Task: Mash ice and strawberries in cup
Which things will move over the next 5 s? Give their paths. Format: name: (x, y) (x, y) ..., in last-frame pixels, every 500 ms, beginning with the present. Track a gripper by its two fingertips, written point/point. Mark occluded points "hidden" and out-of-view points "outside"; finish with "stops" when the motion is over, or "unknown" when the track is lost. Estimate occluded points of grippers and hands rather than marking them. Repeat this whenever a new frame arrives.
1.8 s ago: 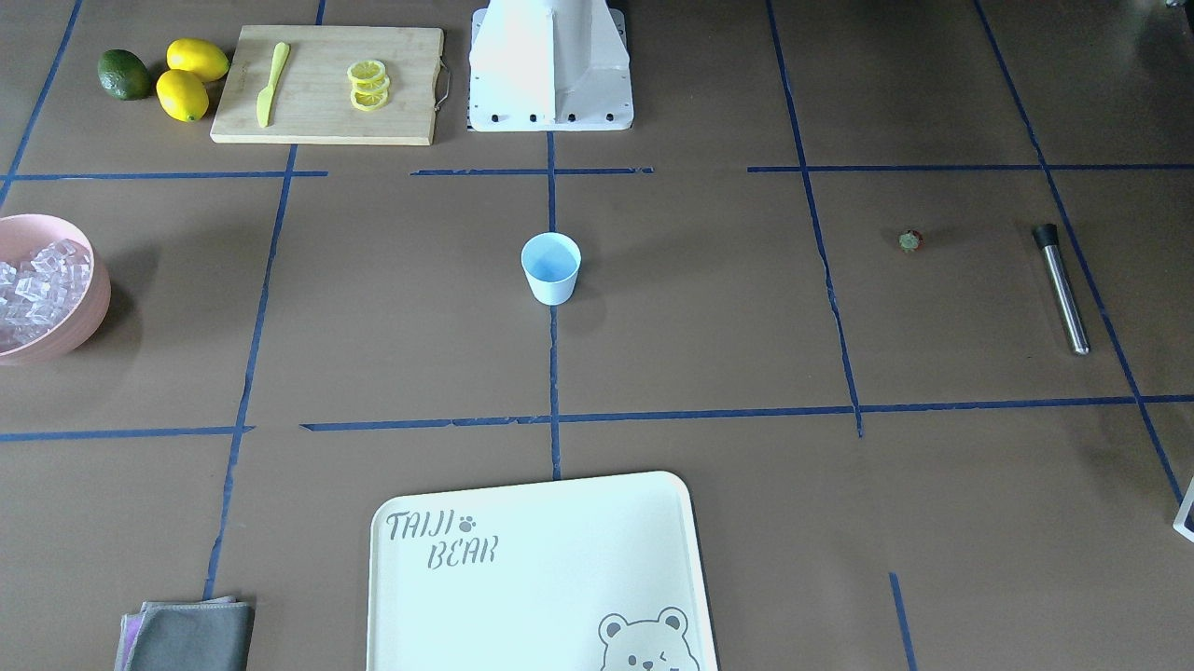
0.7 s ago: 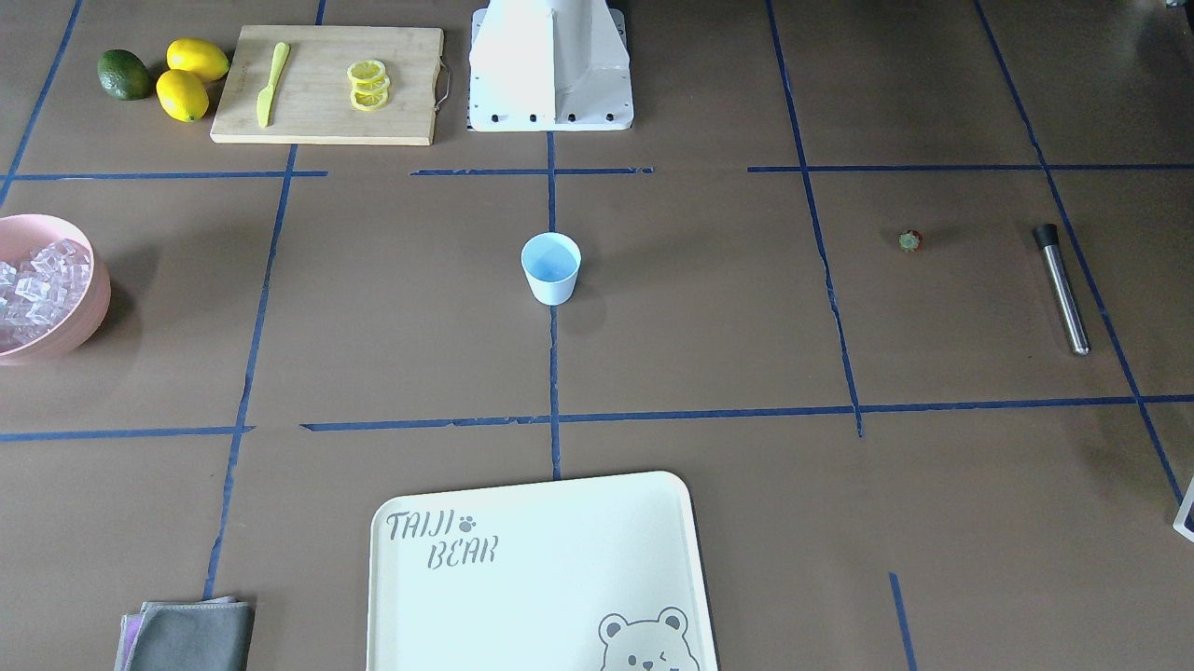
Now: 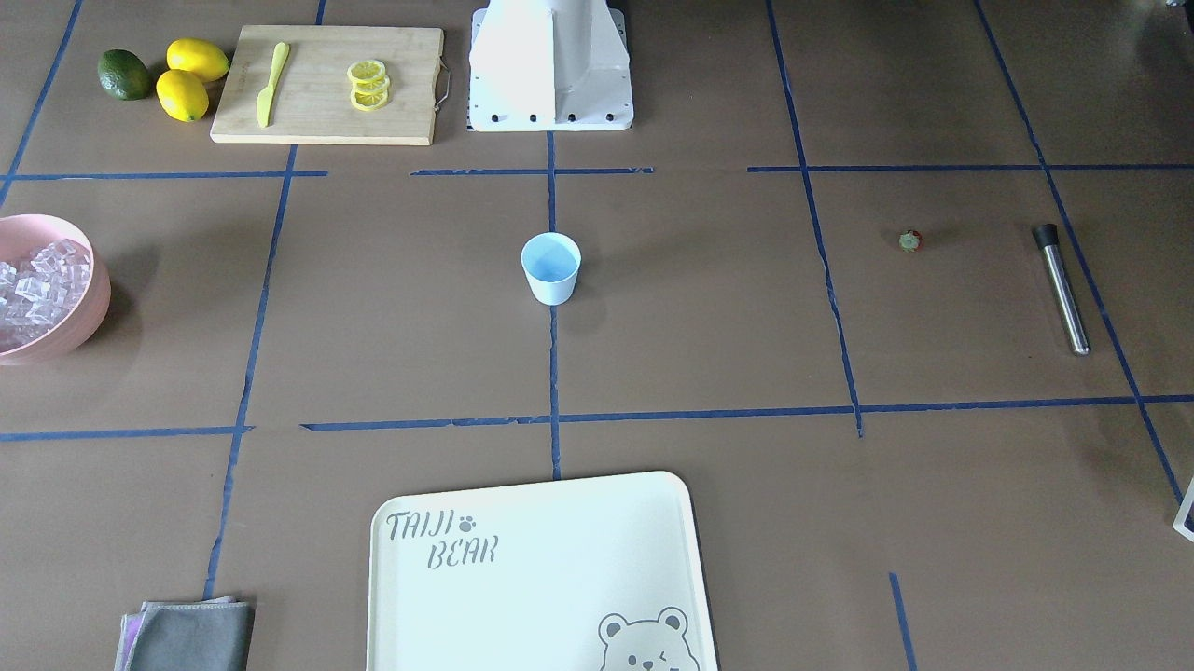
robot's right gripper: outside outside outside outside (4, 301)/outside (8, 308)/outside (7, 310)/outside (6, 309)/outside (11, 307)/outside (14, 305)/outside (0, 305)/outside

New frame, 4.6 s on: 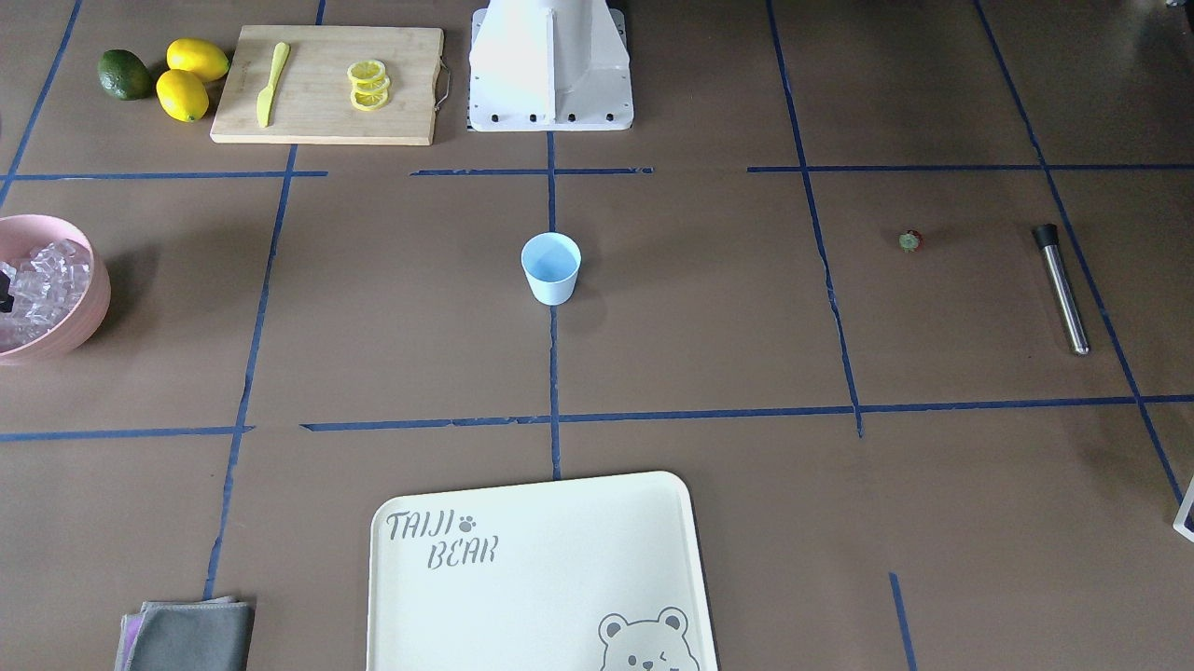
clear ice cube: (4, 304) (28, 307) (52, 309) (120, 304) (336, 271) (425, 264) (514, 257) (550, 256) (550, 259) hidden hidden
robot's right gripper: (13, 306)/outside outside outside (160, 309)/(138, 310) (425, 252)/(406, 251) (541, 238)/(524, 237) (561, 251)/(545, 250) (562, 255)/(546, 254) (570, 254)/(538, 251) (578, 252)/(531, 249) (577, 251)/(508, 246)

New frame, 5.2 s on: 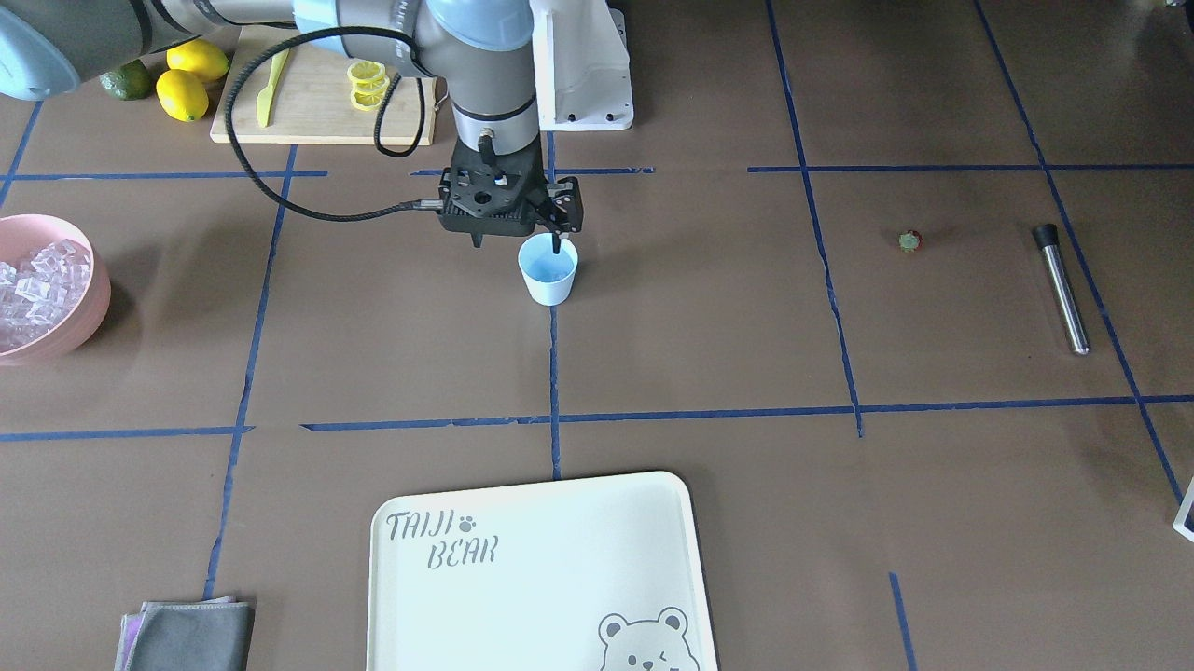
robot's right gripper: (553, 250)/(482, 245) (361, 232)/(280, 234) (131, 230)/(40, 238) (44, 238)/outside (29, 248)/outside (18, 260)/outside (11, 267)/outside (13, 270)/outside (18, 270)/outside (26, 270)/outside (22, 271)/outside

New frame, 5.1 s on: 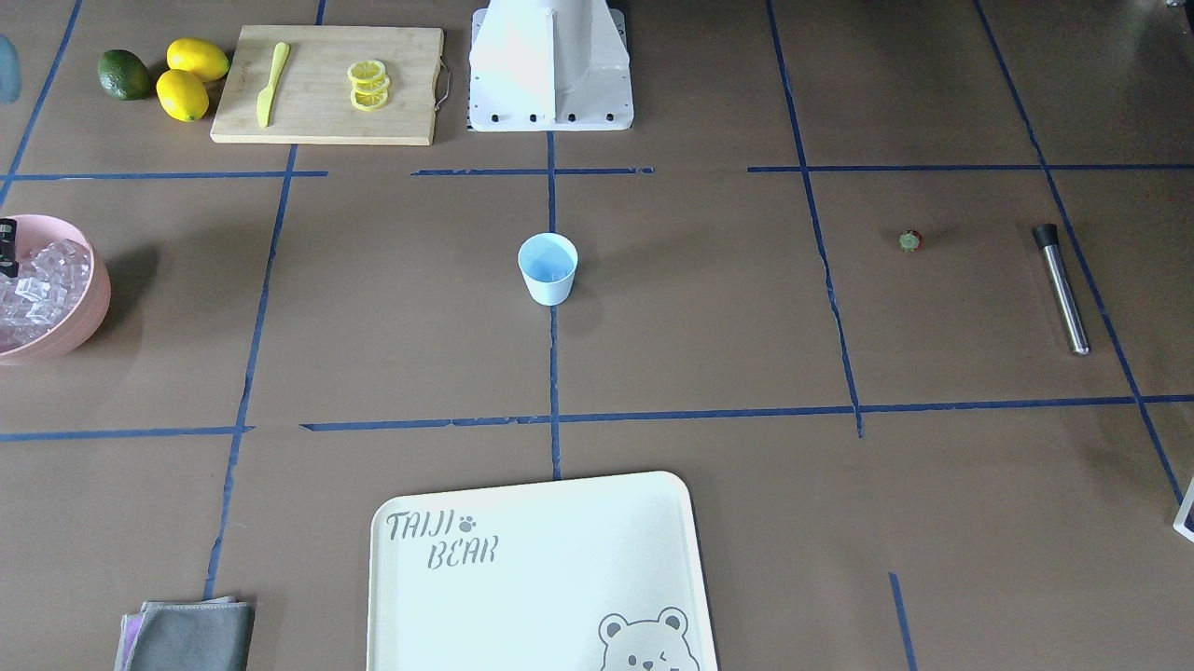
clear ice cube: (4, 272) (81, 267) (159, 262) (326, 243) (498, 226) (526, 238) (554, 250) (553, 254) (549, 255) hidden hidden
robot's right gripper: (17, 272)/outside outside (58, 255)/(37, 257) (374, 243)/(355, 244) (545, 222)/(528, 221) (567, 239)/(551, 238) (566, 254)/(550, 253) (558, 256)/(542, 255) (560, 254)/(538, 252) (574, 251)/(524, 248) (582, 239)/(519, 235)

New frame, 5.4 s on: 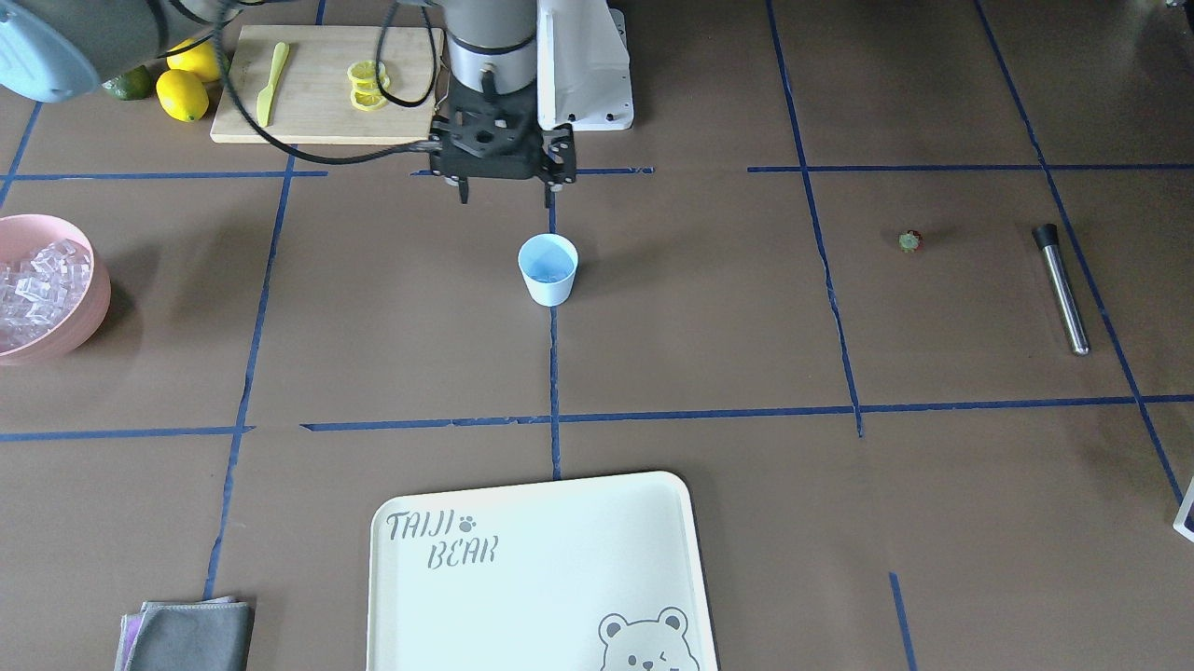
clear ice cube: (32, 289) (32, 289) (32, 289) (32, 289) (32, 289) (32, 289) (32, 289) (32, 289) (34, 285) (45, 265) (56, 245)
robot's right gripper: (514, 201)/(437, 197) (309, 196)/(221, 196) (151, 204)/(64, 208) (54, 229)/outside (35, 265)/outside (45, 285)/outside (62, 287)/(5, 292) (61, 287)/(6, 291) (60, 289)/(13, 292) (50, 289)/(33, 291) (55, 247)/(36, 249)

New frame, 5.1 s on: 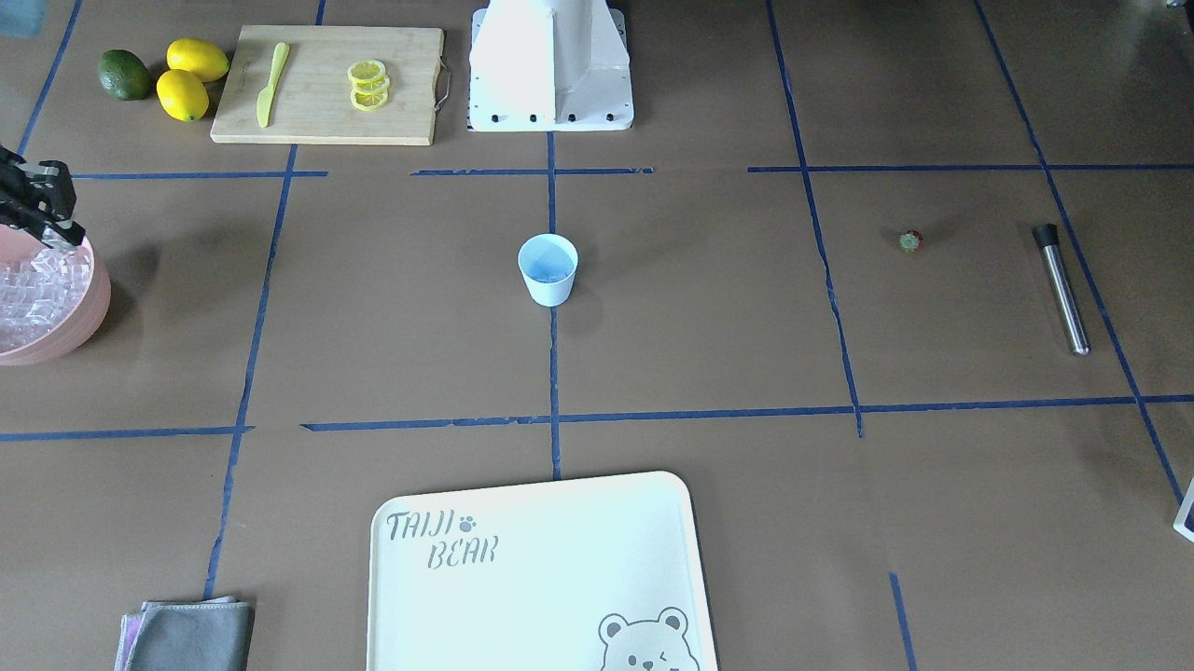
clear ice cube: (60, 239) (336, 217) (473, 220) (536, 231) (540, 247) (544, 263) stops
robot's left gripper: outside outside outside outside outside outside outside outside outside outside (1124, 184)/(1051, 174)
robot's right gripper: (85, 241)/(66, 244) (361, 221)/(343, 222) (523, 221)/(507, 220) (556, 237)/(540, 236) (562, 247)/(546, 246) (568, 248)/(539, 246) (588, 242)/(522, 238) (578, 227)/(506, 224) (520, 179)/(440, 175) (344, 180)/(249, 177) (110, 204)/outside

